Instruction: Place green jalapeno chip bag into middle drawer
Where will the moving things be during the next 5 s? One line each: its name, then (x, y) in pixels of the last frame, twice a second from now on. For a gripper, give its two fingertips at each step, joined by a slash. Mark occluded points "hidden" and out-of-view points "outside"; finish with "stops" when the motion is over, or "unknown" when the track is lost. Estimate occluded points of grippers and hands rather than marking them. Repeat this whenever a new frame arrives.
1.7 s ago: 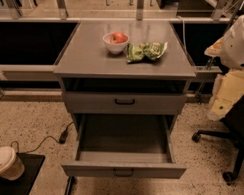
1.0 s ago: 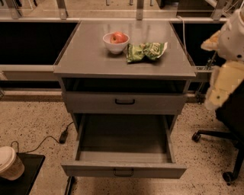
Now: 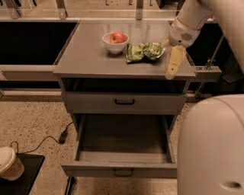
robot gripper: (169, 77)/(162, 46) (162, 67)/(158, 34) (160, 64)/(156, 30) (152, 61)/(147, 25) (147, 58)/(142, 22) (143, 56)/(138, 19) (146, 53)/(144, 13) (153, 50)/(154, 8) (155, 52)/(161, 12) (155, 54)/(165, 17) (156, 57)/(169, 23)

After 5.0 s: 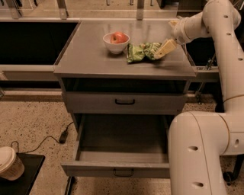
green jalapeno chip bag: (146, 52) (146, 52) (146, 52) (145, 52) (145, 50) (147, 47) (149, 45) (153, 40) (164, 32) (174, 24) (177, 35)
robot gripper: (156, 57)/(169, 23) (151, 59)/(165, 28) (146, 62)/(161, 32) (147, 60)/(157, 37) (149, 53)/(152, 42) (152, 50)/(154, 40) (154, 47)/(156, 38) (160, 42)/(161, 34) (171, 34)/(173, 26) (182, 27)/(184, 17) (185, 39)/(188, 29)

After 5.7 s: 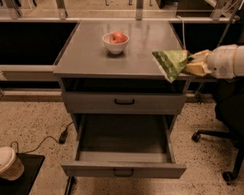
green jalapeno chip bag: (176, 64) (172, 78) (168, 91) (160, 103) (153, 114) (145, 123) (140, 128) (138, 131) (141, 139) (141, 136) (137, 138)
robot gripper: (185, 68)/(188, 58) (181, 82)/(184, 72) (177, 95)/(179, 86) (168, 106)/(171, 97) (160, 116)/(163, 109) (152, 126)/(155, 118) (147, 130)/(150, 123) (144, 133)/(147, 126) (147, 140)/(149, 134) (146, 138)/(148, 132) (143, 140)/(145, 134)

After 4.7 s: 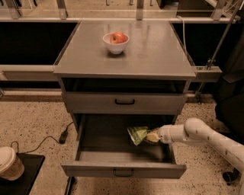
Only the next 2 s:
green jalapeno chip bag: (141, 136) (137, 139) (135, 142) stops
robot gripper: (146, 137)/(148, 132) (142, 141)/(144, 135) (140, 144)/(142, 139) stops

